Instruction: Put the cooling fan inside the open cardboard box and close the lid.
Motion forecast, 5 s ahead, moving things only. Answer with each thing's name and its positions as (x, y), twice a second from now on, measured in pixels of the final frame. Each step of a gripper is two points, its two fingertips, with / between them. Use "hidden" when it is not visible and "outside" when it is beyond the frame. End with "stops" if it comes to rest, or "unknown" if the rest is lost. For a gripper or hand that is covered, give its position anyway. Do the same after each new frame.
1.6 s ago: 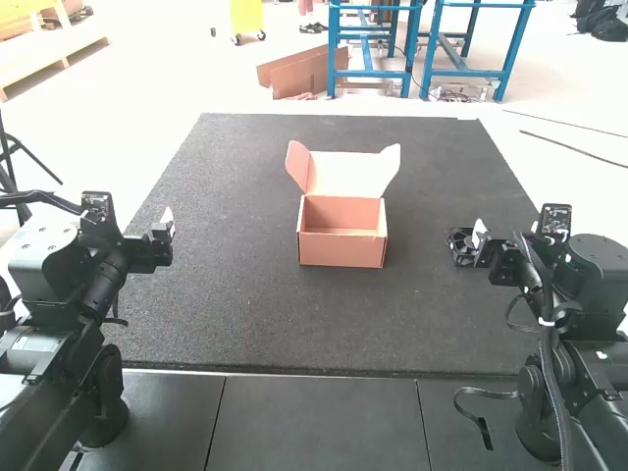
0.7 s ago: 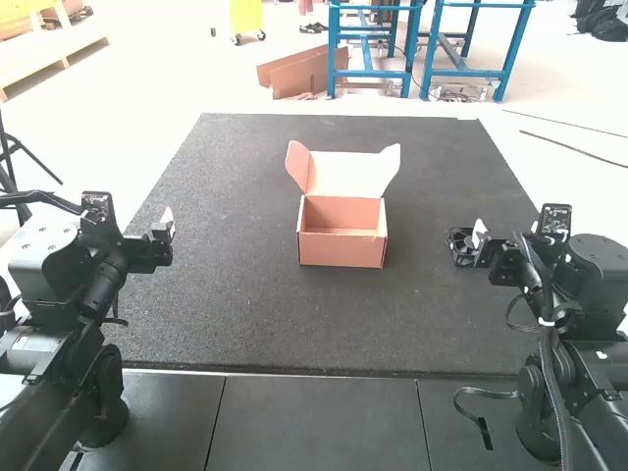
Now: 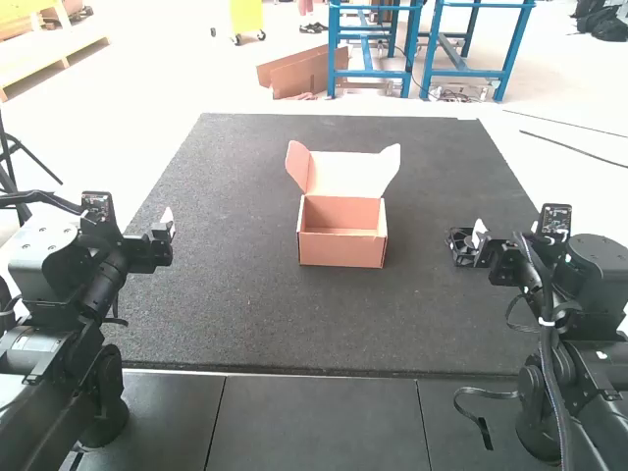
robot's left gripper: (111, 216)/(167, 216) (111, 216)/(167, 216) (102, 198)/(161, 198) (82, 157)/(146, 156) (93, 110)/(154, 108) (119, 148)/(175, 149) (121, 163)/(177, 165) (125, 163)/(180, 166) (132, 165)/(185, 166) (130, 155)/(184, 156) (130, 154)/(184, 155)
robot's right gripper: (480, 229)/(533, 229) (480, 229)/(533, 229) (487, 209)/(542, 210) (514, 142)/(578, 144) (520, 106)/(584, 111) (500, 179)/(554, 183) (514, 204)/(564, 203) (511, 224)/(556, 224) (502, 238)/(543, 238) (497, 234)/(536, 234) (493, 243)/(531, 243)

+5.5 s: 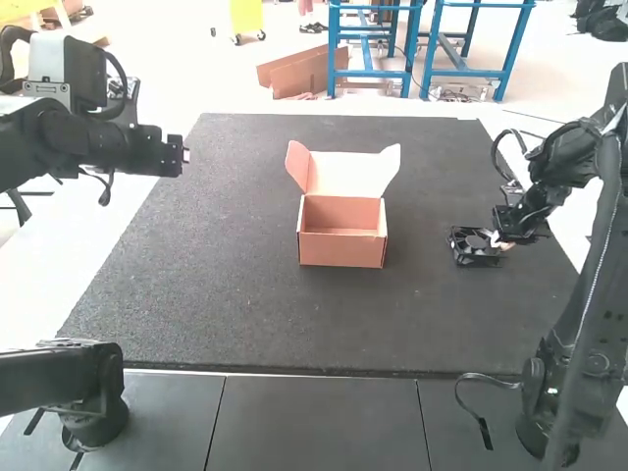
black cooling fan: (475, 246) (474, 248) (479, 229) (448, 202) (399, 192) (346, 184) (346, 194) (348, 216) (339, 233) stops
robot's left gripper: (130, 157)/(184, 158) (130, 161)/(184, 162) (127, 159)/(181, 160) (121, 164)/(177, 165) (116, 164)/(173, 165) (116, 162)/(173, 163) (116, 163)/(173, 164) (116, 163)/(173, 164) (120, 158)/(176, 158) (141, 163)/(192, 163) (176, 155)/(222, 156)
robot's right gripper: (495, 247)/(499, 247) (493, 250)/(493, 250) (500, 228)/(500, 228) (473, 207)/(473, 207) (396, 178)/(396, 178) (370, 188)/(370, 188) (370, 199)/(370, 199) (369, 216)/(370, 216) (337, 168)/(370, 175) (380, 135)/(420, 140) (395, 133)/(434, 137)

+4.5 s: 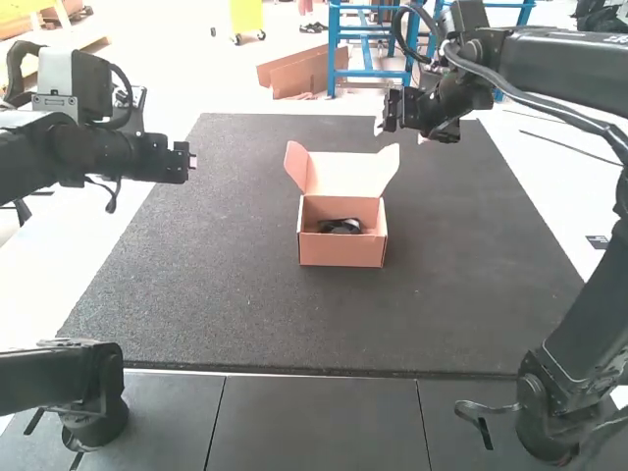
robot's left gripper: (141, 163)/(192, 163) (176, 155)/(222, 156) (196, 152)/(238, 151) (209, 145)/(249, 142) (223, 143)/(260, 139) (246, 148)/(282, 145) (256, 146)/(290, 141) (269, 148)/(303, 141) (271, 148)/(304, 142) (271, 150)/(304, 143) (277, 154)/(310, 148)
robot's right gripper: (380, 135)/(420, 140) (395, 133)/(434, 137) (386, 137)/(423, 141) (382, 129)/(419, 132) (379, 137)/(414, 138) (379, 139)/(414, 142) (380, 142)/(413, 144) (382, 142)/(410, 143) (390, 143)/(398, 143) (392, 146)/(392, 146) (393, 149)/(393, 149)

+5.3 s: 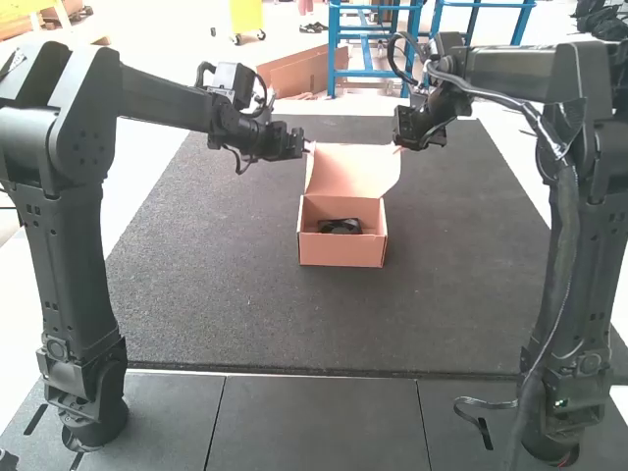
robot's left gripper: (277, 157)/(310, 151) (273, 153)/(307, 145) (274, 157)/(309, 150) (278, 165)/(313, 158) (271, 177)/(307, 171) (235, 143)/(276, 139) (240, 171)/(281, 173) (275, 176)/(314, 180) (275, 176)/(314, 180) (276, 178)/(314, 182) (276, 182)/(314, 186)
robot's right gripper: (394, 150)/(394, 150) (387, 159)/(387, 159) (380, 169)/(380, 169) (382, 183)/(382, 183) (384, 199)/(384, 199) (384, 199)/(384, 199) (384, 198)/(384, 198) (383, 197)/(383, 197) (384, 195)/(384, 195) (388, 190)/(388, 190) (390, 186)/(390, 186)

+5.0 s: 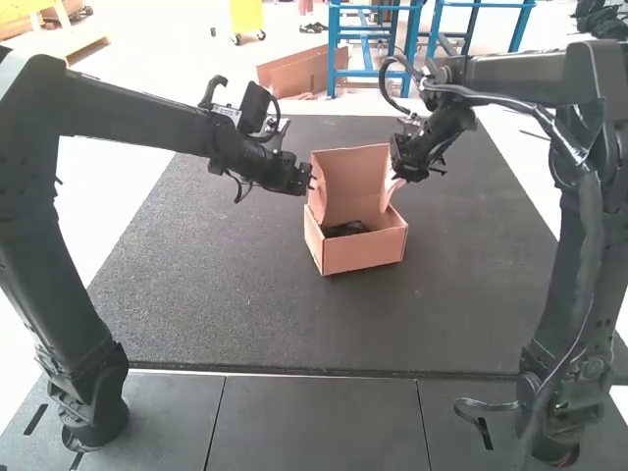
cardboard box with hinged lid: (354, 210) (352, 209) (353, 215) (354, 220) (354, 224) (354, 226) (354, 231) stops
robot's left gripper: (276, 182)/(314, 186) (276, 184)/(314, 188) (272, 200)/(310, 205) (270, 199)/(308, 203) (241, 175)/(282, 179) (258, 144)/(300, 148) (303, 175)/(343, 184) (303, 214)/(341, 224) (284, 140)/(324, 141) (263, 79)/(308, 78) (212, 134)/(259, 134)
robot's right gripper: (390, 186)/(390, 186) (390, 180)/(390, 180) (393, 203)/(393, 203) (393, 216)/(406, 216) (383, 178)/(417, 184) (429, 125)/(470, 124) (451, 138)/(494, 139) (452, 154)/(494, 157) (457, 150)/(498, 156) (460, 106)/(500, 118) (473, 130)/(519, 135)

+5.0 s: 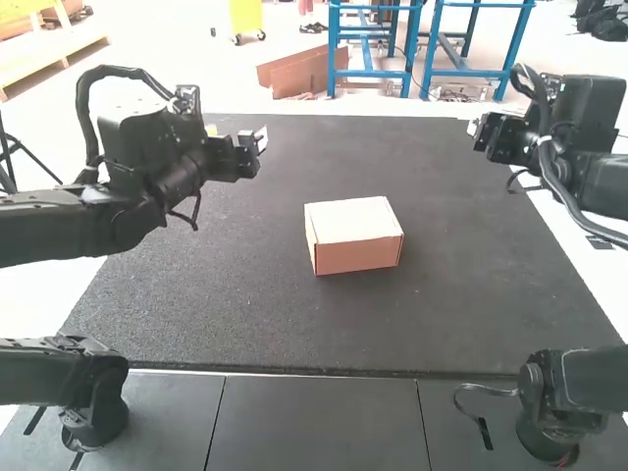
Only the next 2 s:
robot's left gripper: (212, 134)/(259, 134) (187, 189)/(234, 191) (169, 213)/(217, 214) (159, 214)/(208, 215) (108, 223)/(162, 213)
robot's right gripper: (473, 130)/(519, 135) (472, 185)/(520, 184) (470, 208)/(517, 207) (478, 209)/(528, 208) (478, 223)/(530, 222)

